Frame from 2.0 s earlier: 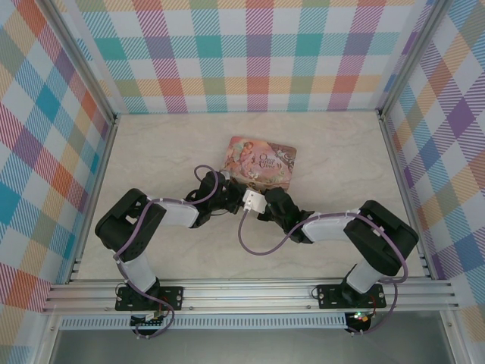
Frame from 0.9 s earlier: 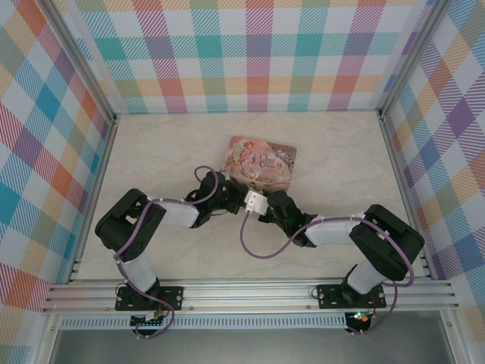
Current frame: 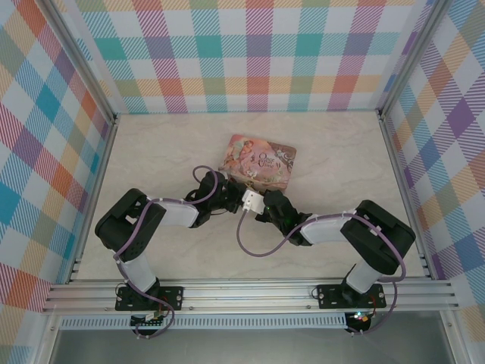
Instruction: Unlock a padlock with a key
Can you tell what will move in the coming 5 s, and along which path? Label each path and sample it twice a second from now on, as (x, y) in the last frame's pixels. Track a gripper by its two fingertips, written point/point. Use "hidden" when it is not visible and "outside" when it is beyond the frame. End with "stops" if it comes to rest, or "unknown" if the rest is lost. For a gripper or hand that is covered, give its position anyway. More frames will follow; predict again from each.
pink illustrated tin box: (258, 165) (257, 164) (257, 164) (260, 163) (261, 162) (261, 162) (251, 155) (245, 152) stops
small blue padlock: hidden (249, 191) (250, 192) (255, 190) hidden (253, 187) (249, 182) (247, 178) stops
small metal key: hidden hidden (255, 199) (258, 196) hidden (255, 193) (251, 188) (248, 185) stops
robot's left gripper: (252, 189)/(252, 189) (252, 189)/(252, 189) (251, 192)/(251, 192) (253, 192)/(256, 189) (254, 189)/(261, 184) (222, 174)/(236, 168) (199, 175)/(214, 167) (192, 158)/(207, 148) (202, 160)/(216, 148) (205, 163)/(219, 151) (206, 164)/(220, 152)
robot's right gripper: (258, 192)/(258, 192) (256, 194)/(256, 193) (253, 200)/(263, 192) (276, 190)/(291, 185) (280, 188)/(300, 186) (276, 163)/(293, 168) (263, 141)/(277, 143) (271, 156)/(285, 156) (253, 183)/(261, 182) (246, 178)/(253, 177) (245, 177)/(250, 176)

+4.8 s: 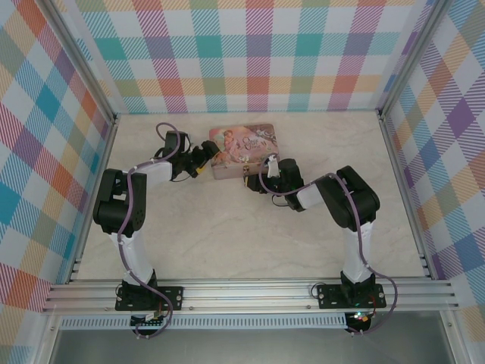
small blue padlock: (246, 177) (245, 177) (244, 177) (244, 176) (244, 175) (245, 174) (248, 174) (250, 173) (251, 172) (253, 171) (256, 171)
robot's left gripper: (205, 163)/(219, 151) (206, 162)/(221, 150) (207, 163)/(221, 150) (207, 166)/(222, 154) (210, 166)/(225, 154) (213, 166)/(228, 155) (214, 166)/(228, 155) (216, 167)/(228, 158) (221, 167)/(230, 160) stops
robot's right gripper: (246, 177)/(251, 176) (244, 177)/(250, 177) (247, 177)/(249, 177) (248, 178)/(253, 178) (246, 174)/(251, 174) (243, 173)/(248, 173) (247, 171)/(253, 171) (256, 170)/(263, 170) (253, 171)/(258, 172) (254, 172)/(257, 172) (257, 171)/(258, 171)

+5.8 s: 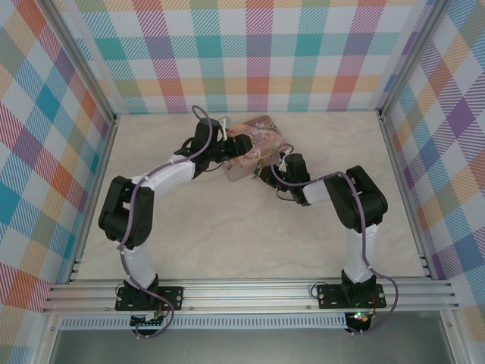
small blue padlock: (259, 171) (262, 169) (264, 168) (267, 167) (273, 163) (279, 160) (291, 159) (292, 182) (283, 220) (279, 229) (280, 229)
small metal key: (254, 177) (257, 176) (260, 176) (264, 174) (270, 169) (275, 166) (287, 166) (288, 191) (282, 229) (281, 237) (284, 237)
robot's left gripper: (238, 145)/(250, 142) (238, 153)/(251, 150) (239, 154)/(252, 153) (243, 156)/(255, 155) (246, 162)/(258, 160) (246, 162)/(259, 161) (244, 164)/(258, 162) (224, 181)/(239, 177) (193, 167)/(213, 162) (183, 169)/(203, 163) (162, 166)/(187, 160)
robot's right gripper: (262, 170)/(263, 170) (264, 168)/(265, 169) (267, 167)/(268, 168) (271, 165)/(272, 166) (280, 160)/(280, 161) (282, 158)/(283, 158) (293, 156)/(294, 157) (300, 172)/(301, 173) (284, 221)/(285, 222) (280, 222)/(286, 226) (306, 187)/(319, 191)

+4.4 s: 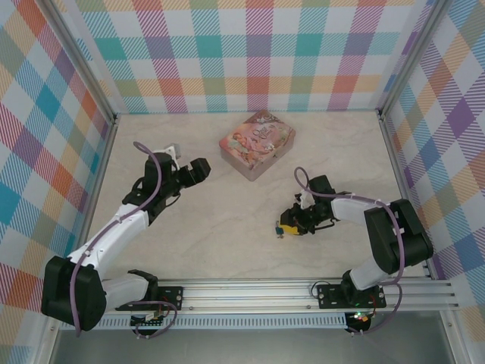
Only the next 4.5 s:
robot's left gripper: (184, 169)/(204, 163) (167, 168)/(191, 161) (142, 177)/(170, 170) (134, 190)/(163, 183) (135, 191)/(163, 184) (136, 189)/(165, 183) (143, 193)/(171, 191) (155, 181)/(182, 182) (160, 181)/(186, 184) (153, 175)/(179, 175)
robot's right gripper: (279, 224)/(285, 227) (300, 192)/(311, 196) (326, 186)/(353, 191) (327, 187)/(353, 190) (321, 176)/(347, 176) (318, 177)/(342, 175) (320, 170)/(346, 169) stops

